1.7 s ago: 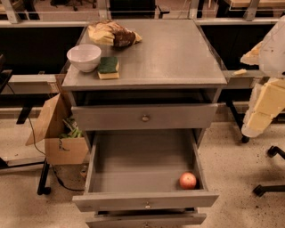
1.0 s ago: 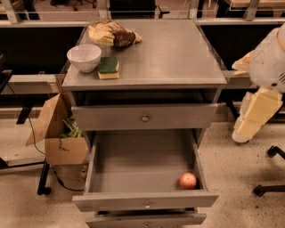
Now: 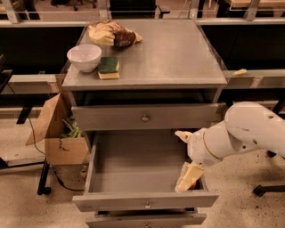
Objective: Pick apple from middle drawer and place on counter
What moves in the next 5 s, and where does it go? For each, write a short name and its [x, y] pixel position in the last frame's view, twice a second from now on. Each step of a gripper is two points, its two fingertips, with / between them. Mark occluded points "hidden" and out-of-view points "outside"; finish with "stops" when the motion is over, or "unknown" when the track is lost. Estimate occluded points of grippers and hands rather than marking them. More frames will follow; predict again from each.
red apple: [188, 181] [188, 181] [188, 181] [188, 181] [188, 181] [188, 181] [188, 181] [188, 181] [187, 180] [187, 176] [188, 175]
robot gripper with yellow fingers: [176, 133]/[179, 190] [179, 129]/[181, 182] [183, 126]/[183, 175] [182, 130]/[183, 169] [185, 139]/[185, 169] [188, 145]/[188, 174] [188, 149]/[188, 177] [188, 153]/[188, 181] [187, 158]/[187, 185] [183, 162]/[184, 183] [181, 164]/[182, 183]

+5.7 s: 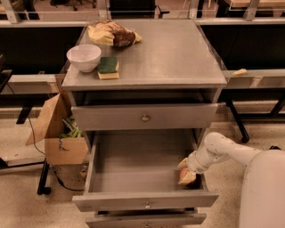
robot gripper with yellow fingers: [179, 167]/[180, 183] [179, 165]/[180, 180] [180, 165]/[181, 175] [179, 157]/[182, 179] [177, 148]/[183, 183] [180, 148]/[185, 186] [182, 148]/[185, 186] [182, 150]/[185, 184] [184, 152]/[186, 185] [186, 157]/[188, 185] [185, 161]/[188, 183]

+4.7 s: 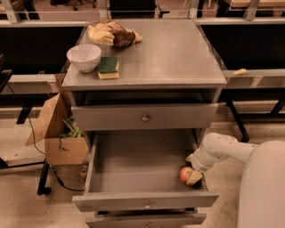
red apple: [187, 175] [187, 173] [187, 171] [190, 165] [196, 155] [198, 117] [194, 71] [190, 50] [184, 46] [179, 53] [180, 59]
robot gripper with yellow fingers: [186, 159]/[188, 184] [185, 162]/[187, 182] [184, 161]/[187, 180] [187, 153]/[190, 176] [194, 142]/[197, 168] [195, 102]/[199, 132] [191, 55]/[195, 87] [187, 33]/[190, 65] [181, 32]/[183, 59] [177, 39]/[178, 64] [179, 45]/[179, 69]

